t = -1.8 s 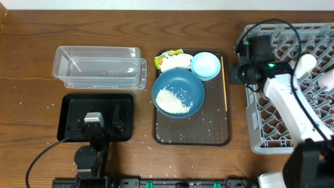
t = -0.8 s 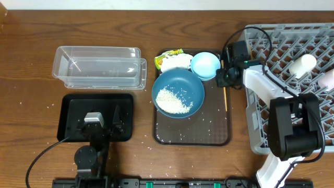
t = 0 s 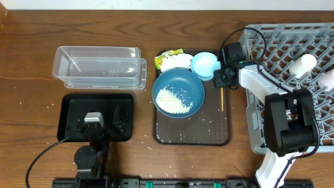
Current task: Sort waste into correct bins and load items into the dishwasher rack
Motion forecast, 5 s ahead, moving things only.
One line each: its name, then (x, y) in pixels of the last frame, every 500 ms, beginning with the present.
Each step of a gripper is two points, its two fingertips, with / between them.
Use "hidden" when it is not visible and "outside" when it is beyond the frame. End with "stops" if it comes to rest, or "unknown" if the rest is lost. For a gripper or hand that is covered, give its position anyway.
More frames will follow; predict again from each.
wooden chopstick: (222, 84) (223, 84) (249, 57) (276, 54) (266, 64) (256, 73) stops
robot's left gripper: (94, 107)/(118, 106) (94, 107)/(118, 106) (94, 107)/(118, 106) (94, 107)/(118, 106) (94, 107)/(118, 106) (94, 107)/(118, 106) (94, 107)/(118, 106) (94, 107)/(118, 106) (94, 107)/(118, 106) (107, 101)/(129, 106) (115, 99)/(134, 104)
robot's right gripper: (220, 81)/(222, 81) (221, 80)/(221, 80) (253, 53)/(253, 53) (273, 52)/(273, 52) (258, 57)/(262, 57) (248, 56)/(264, 58) (262, 43)/(288, 50) (310, 58)/outside (316, 72)/outside stops

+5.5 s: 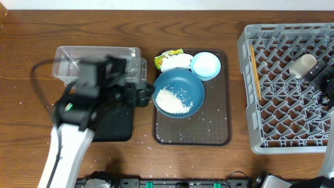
robot's left gripper: (133, 86)/(155, 89) (173, 94)/(193, 105) (192, 97)/(211, 110) (184, 92)/(206, 100) (189, 92)/(208, 99) (192, 97)/(206, 102) (195, 100)/(202, 103) (200, 105)/(203, 106) (201, 101)/(202, 101) (197, 97)/(210, 102) (197, 102)/(207, 106)

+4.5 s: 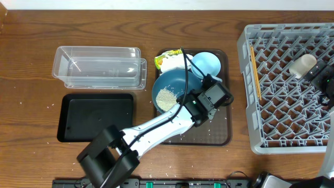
dark blue plate: (178, 93) (178, 94) (178, 94) (176, 94) (167, 93) (139, 93) (122, 96) (115, 100) (111, 103) (104, 102) (99, 102)
pile of white rice: (171, 102) (171, 102) (171, 102) (170, 103) (160, 103) (135, 105) (120, 109) (110, 112) (104, 118) (102, 118) (101, 117)
robot's left gripper: (197, 97)/(210, 102) (197, 102)/(207, 106) (198, 106)/(202, 108) (199, 105)/(200, 105) (193, 100)/(194, 100) (165, 85)/(165, 85) (141, 82)/(142, 82) (129, 83)/(129, 83) (119, 87)/(120, 86) (104, 83)/(104, 82) (94, 86)/(94, 85)

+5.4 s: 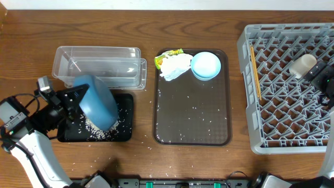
dark blue plate: (96, 103) (94, 103) (93, 103) (106, 97) (136, 99) (163, 102) (171, 104) (180, 107) (180, 109) stops
robot's left gripper: (86, 86)/(86, 86) (82, 88)/(82, 87) (83, 89)/(83, 88) (106, 84)/(106, 84) (162, 91)/(162, 91) (196, 101)/(196, 101) (200, 103)/(201, 103) (202, 113)/(203, 114) (199, 113)/(207, 116) (163, 71)/(179, 73) (162, 50)/(179, 53)

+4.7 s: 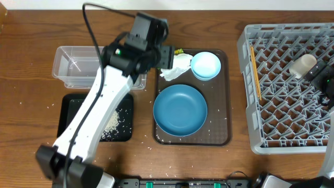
crumpled white napkin: (175, 66) (175, 66) (175, 66) (174, 64) (172, 55) (131, 40) (102, 54) (101, 62) (109, 71) stops
robot's left gripper: (154, 53)/(173, 55) (164, 51)/(180, 53) (164, 57)/(178, 59) (170, 62)/(171, 62) (166, 46)/(166, 46) (119, 33)/(119, 33) (90, 50)/(91, 50) (92, 60)/(94, 58) (91, 68)/(102, 52) (111, 34)/(129, 25) (154, 32)/(172, 41)

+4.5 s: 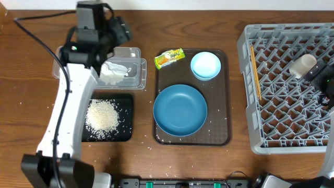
yellow-green snack wrapper: (170, 58) (170, 58) (170, 58) (170, 60) (175, 66) (179, 64) (163, 38) (125, 37) (106, 55) (110, 68) (112, 73)
robot's left gripper: (111, 34)/(129, 25) (154, 32)/(172, 41) (154, 35)/(170, 45) (156, 47)/(170, 58) (167, 56)/(178, 66) (173, 62)/(174, 63) (165, 30)/(166, 30) (98, 42)/(98, 42) (96, 57)/(96, 55) (95, 62)/(96, 51) (79, 61)/(86, 48)

